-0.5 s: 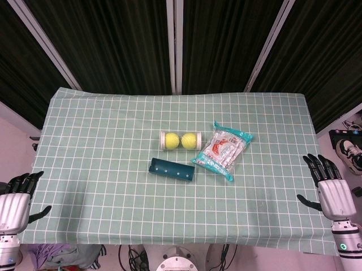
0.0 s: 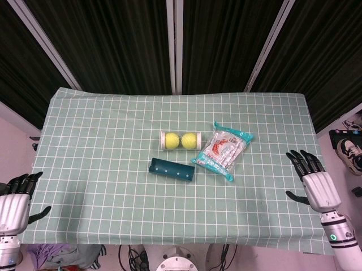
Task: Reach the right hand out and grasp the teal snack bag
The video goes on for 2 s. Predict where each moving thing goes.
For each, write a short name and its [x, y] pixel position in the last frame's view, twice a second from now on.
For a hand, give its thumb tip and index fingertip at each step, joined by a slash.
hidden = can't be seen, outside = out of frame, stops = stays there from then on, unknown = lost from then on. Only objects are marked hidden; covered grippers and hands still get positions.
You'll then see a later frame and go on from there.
teal snack bag: [222, 151] [222, 151] [222, 151] [218, 149] [217, 146]
clear tube of tennis balls: [180, 141] [180, 141] [180, 140] [180, 138] [180, 129]
left robot hand: [50, 207]/[42, 172] [48, 212]/[38, 177] [46, 214]/[35, 179] stops
right robot hand: [286, 192]/[287, 153] [240, 173]/[225, 140] [233, 168]/[218, 140] [227, 162]/[210, 141] [230, 161]/[208, 136]

